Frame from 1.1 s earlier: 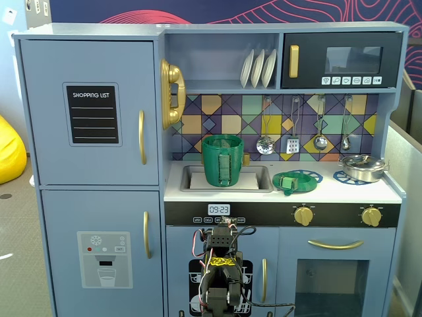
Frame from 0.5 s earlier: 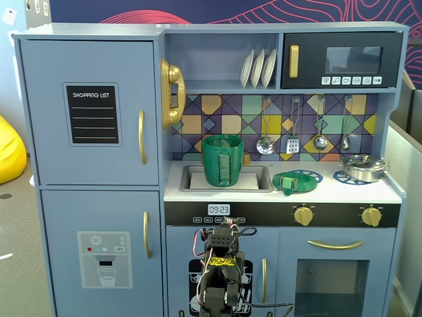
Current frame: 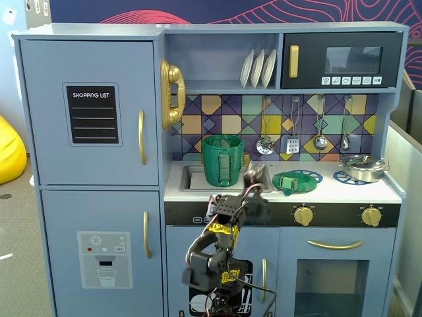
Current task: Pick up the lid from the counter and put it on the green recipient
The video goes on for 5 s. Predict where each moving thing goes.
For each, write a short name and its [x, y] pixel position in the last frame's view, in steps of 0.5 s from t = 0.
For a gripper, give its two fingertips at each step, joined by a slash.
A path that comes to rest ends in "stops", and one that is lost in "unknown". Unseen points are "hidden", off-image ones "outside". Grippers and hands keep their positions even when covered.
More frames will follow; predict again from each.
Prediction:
green round lid: [295, 182] [295, 182] [295, 182] [288, 166] [272, 140] [237, 126] [222, 134] [221, 140] stops
black robot gripper: [257, 200]/[270, 203] [278, 184]/[296, 187] [283, 181]/[295, 183] [277, 165]/[286, 167] [261, 139]/[271, 141] [231, 125]/[241, 126] [220, 132]/[230, 132] [219, 137]/[230, 137] [223, 136]/[239, 137] [221, 157]/[238, 158] [223, 215]/[231, 215]

